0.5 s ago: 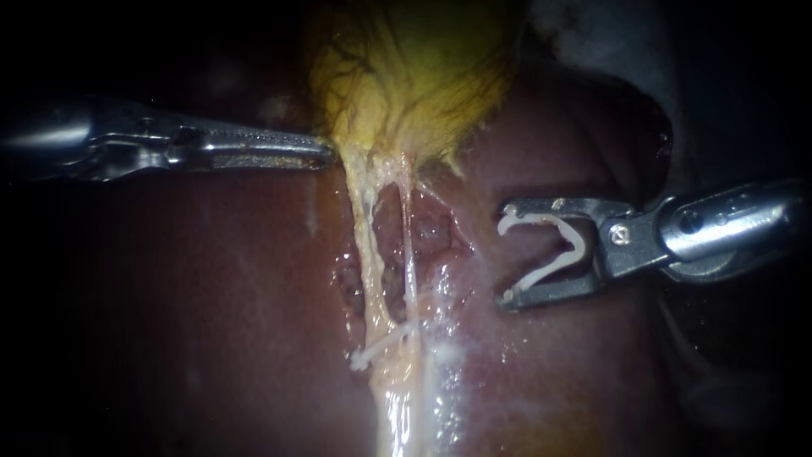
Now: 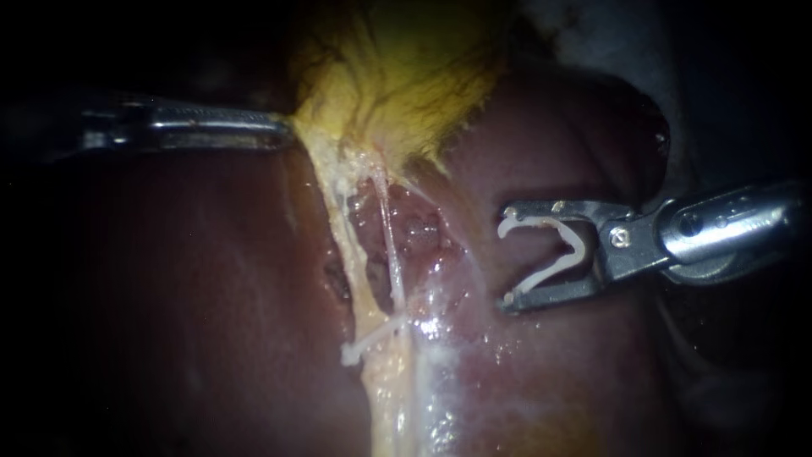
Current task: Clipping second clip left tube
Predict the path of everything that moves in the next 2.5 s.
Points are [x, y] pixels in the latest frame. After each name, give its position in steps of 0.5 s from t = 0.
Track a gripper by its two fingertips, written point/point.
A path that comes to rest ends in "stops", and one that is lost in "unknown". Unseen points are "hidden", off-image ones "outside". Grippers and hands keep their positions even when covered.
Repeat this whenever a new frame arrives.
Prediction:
white surgical clip: [543, 255] [499, 281] [446, 293] [396, 303] [364, 310] [363, 330]
left gripper: [297, 123]/[294, 136] [278, 117]/[275, 129] stops
right gripper: [502, 212]/[501, 306] [455, 240]/[463, 333] [405, 256]/[414, 342] [358, 271]/[368, 349] [326, 284]/[338, 355] [322, 312]/[339, 380]

